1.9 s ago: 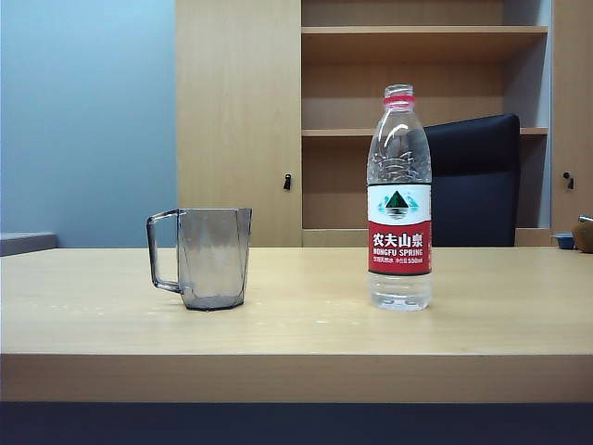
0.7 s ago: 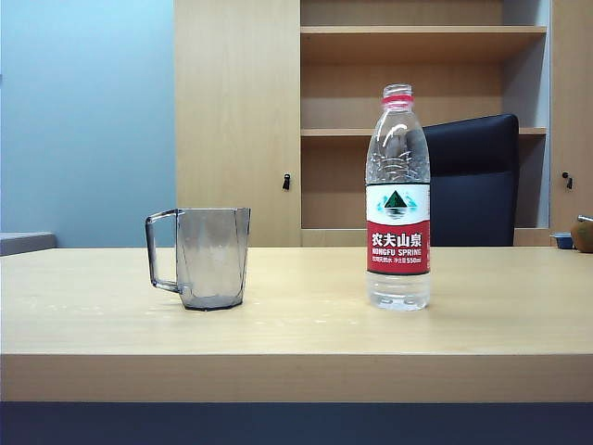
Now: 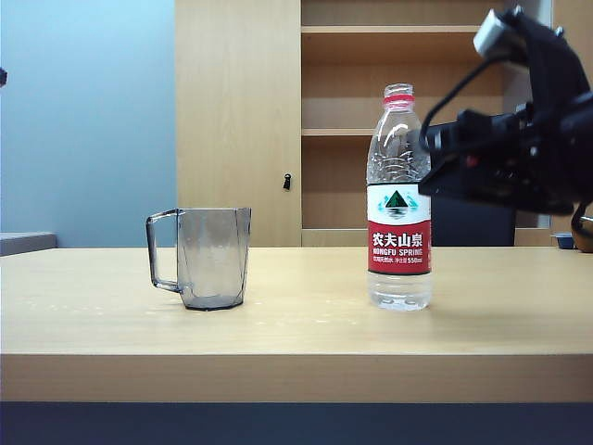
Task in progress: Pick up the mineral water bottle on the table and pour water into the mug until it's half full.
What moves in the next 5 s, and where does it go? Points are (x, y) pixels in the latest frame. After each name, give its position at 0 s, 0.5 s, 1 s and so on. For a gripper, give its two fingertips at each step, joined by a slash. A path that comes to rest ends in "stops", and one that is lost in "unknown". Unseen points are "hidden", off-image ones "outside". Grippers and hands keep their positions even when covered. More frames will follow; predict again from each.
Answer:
clear water bottle with red label: (399, 199) (399, 199) (397, 198) (387, 193) (372, 182) (360, 182) (347, 183) (341, 163) (341, 151) (346, 150) (338, 148)
robot's right gripper: (427, 188)/(467, 194) (382, 236)/(456, 240) (359, 238)/(426, 240) (371, 239)/(405, 237) (381, 222)/(402, 200) (364, 196)/(372, 169) (369, 211)/(369, 181) (383, 195)/(379, 164) (379, 170)/(372, 140) (387, 165)/(378, 135) (378, 165)/(371, 134)

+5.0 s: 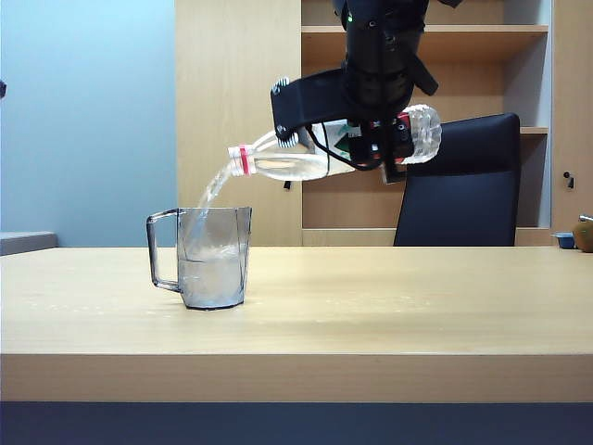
clear water bottle with red label: (337, 147) (338, 157) (400, 199) stops
robot's right gripper: (377, 165)/(371, 134) (342, 194)/(370, 178) (380, 232)/(421, 236) (401, 227)/(473, 232) (495, 109)/(498, 110) (430, 80)/(434, 81) (418, 97)/(421, 98) (523, 33)/(526, 34) outside outside outside

